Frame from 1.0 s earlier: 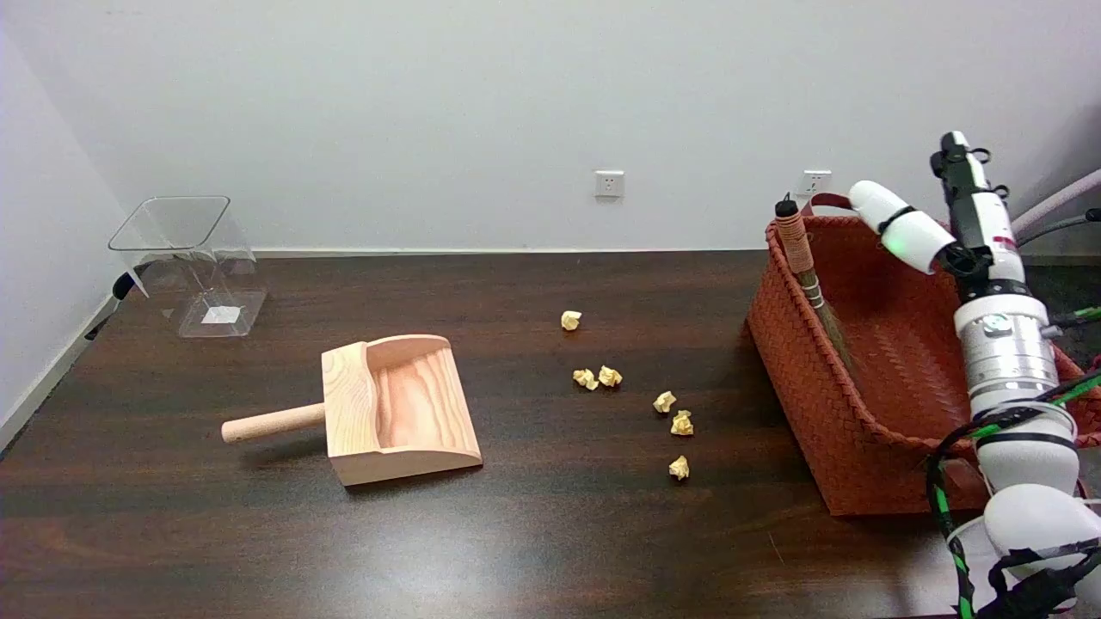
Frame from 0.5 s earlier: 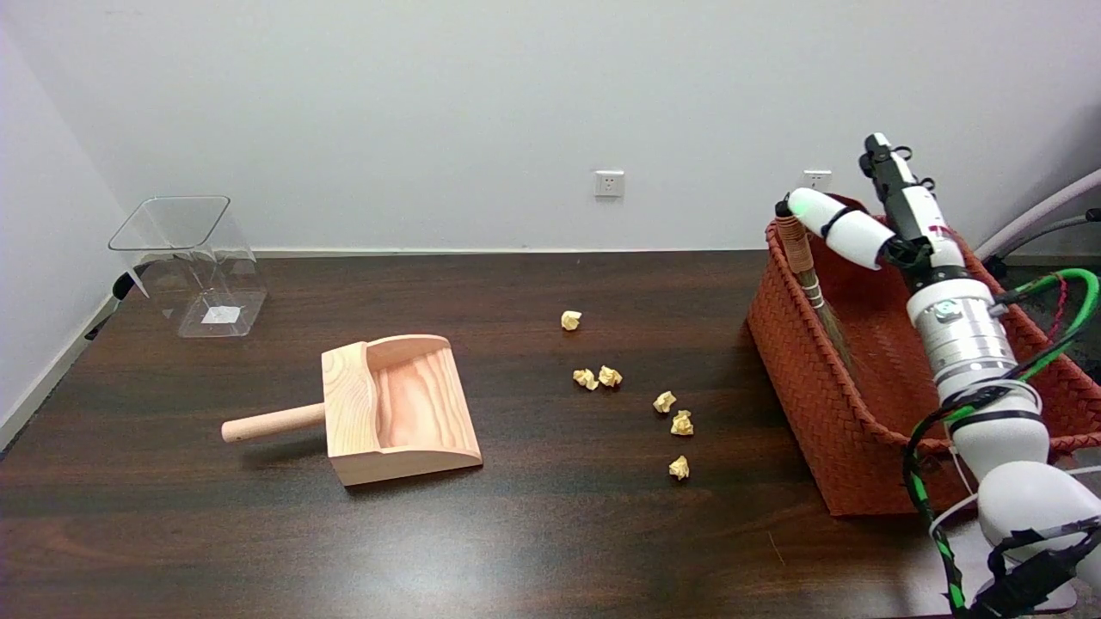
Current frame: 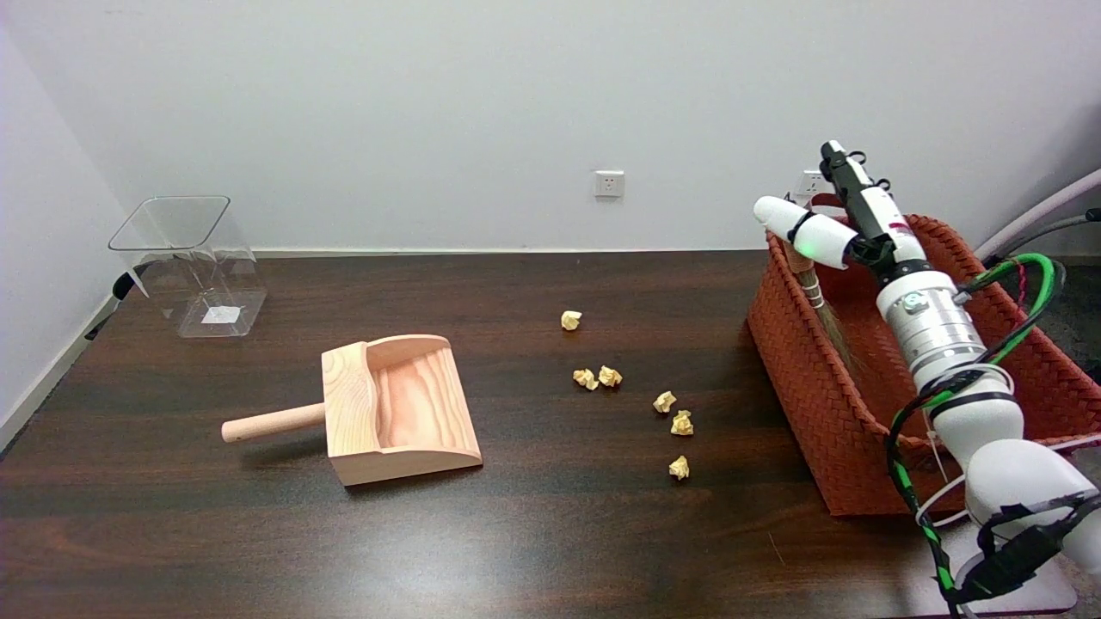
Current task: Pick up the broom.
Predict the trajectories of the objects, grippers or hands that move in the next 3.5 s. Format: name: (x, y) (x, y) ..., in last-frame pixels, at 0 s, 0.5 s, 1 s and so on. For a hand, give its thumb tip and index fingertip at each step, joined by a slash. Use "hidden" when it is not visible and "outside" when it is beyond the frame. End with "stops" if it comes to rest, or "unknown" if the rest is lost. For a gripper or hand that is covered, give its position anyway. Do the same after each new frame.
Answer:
small straw broom: (817, 294) (817, 294) (817, 294) (826, 304) (846, 300) (870, 279) (889, 242) (895, 217)
white five-fingered robot hand: (760, 208)/(829, 146) (746, 218)/(809, 159) (743, 227)/(805, 173) (750, 234)/(767, 220) (761, 227)/(790, 220) (779, 206)/(819, 205) (809, 156)/(843, 165) (821, 117)/(848, 132)

